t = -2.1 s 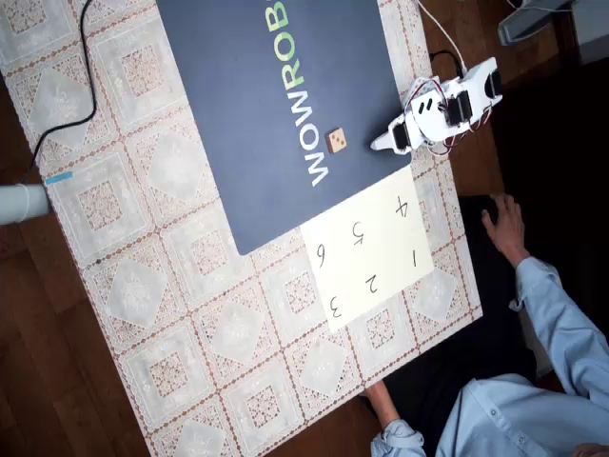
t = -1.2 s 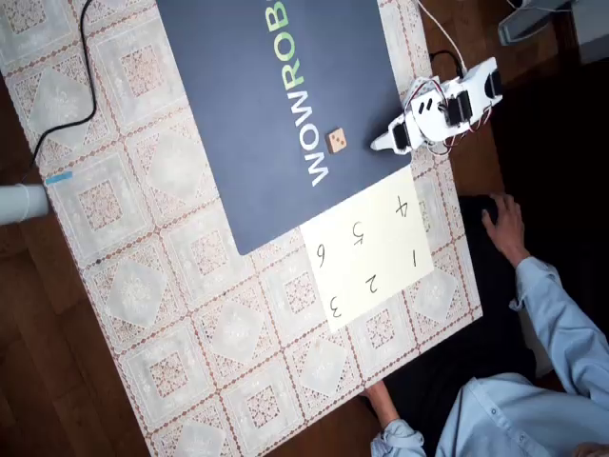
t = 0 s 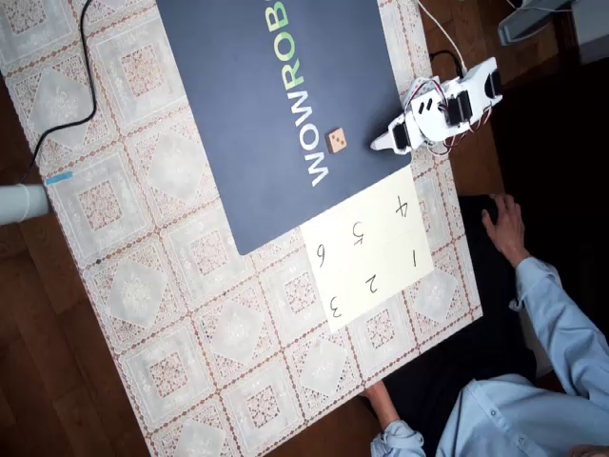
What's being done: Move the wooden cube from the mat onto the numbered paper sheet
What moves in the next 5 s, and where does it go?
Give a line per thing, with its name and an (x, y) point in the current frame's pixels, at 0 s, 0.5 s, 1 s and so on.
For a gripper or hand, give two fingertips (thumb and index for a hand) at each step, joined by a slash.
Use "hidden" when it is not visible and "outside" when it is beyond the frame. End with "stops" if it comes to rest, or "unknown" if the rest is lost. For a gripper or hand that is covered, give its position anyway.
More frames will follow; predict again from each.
wooden die: (336, 141) (336, 141) (336, 141) (336, 141) (336, 141) (336, 141) (339, 139) hidden hidden hidden (342, 165)
gripper: (371, 146)/(371, 146) (371, 146)/(371, 146) (372, 130)/(372, 130) (347, 125)/(336, 129) (353, 139)/(330, 144) (349, 138)/(332, 143) (344, 129)/(330, 133) (341, 131)/(330, 134) (344, 136)/(327, 141) (345, 144)/(337, 147) (346, 156)/(339, 159)

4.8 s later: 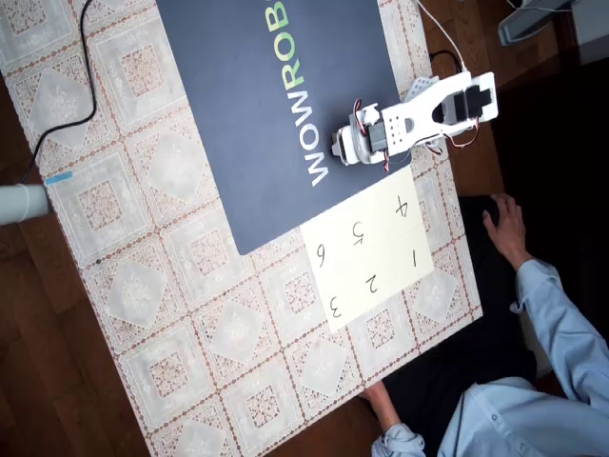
wooden die: (342, 144) (342, 198) (343, 251) (343, 295) (340, 297) (339, 300) stops
gripper: (345, 145)/(337, 148) (353, 188)/(347, 192) (357, 257)/(352, 265) (351, 298)/(347, 308) (348, 297)/(344, 307) (347, 294)/(341, 309) (356, 293)/(352, 304) (372, 177)/(372, 177) (369, 137)/(369, 138) (367, 131)/(367, 131) (367, 127)/(367, 127)

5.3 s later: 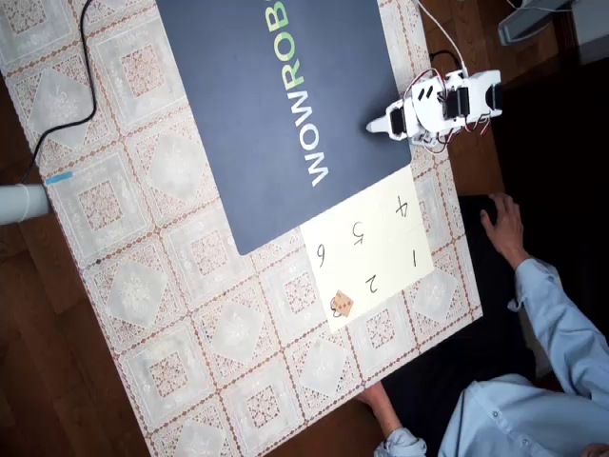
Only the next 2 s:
hand on the left: (376, 371)/(352, 357) (375, 372)/(350, 359) (373, 373)/(348, 361) (371, 374)/(345, 363) (369, 375)/(343, 365)
hand on the right: (481, 210)/(494, 195) (480, 209)/(491, 194) (476, 210)/(487, 194) (472, 211)/(483, 194) (468, 212)/(480, 193)

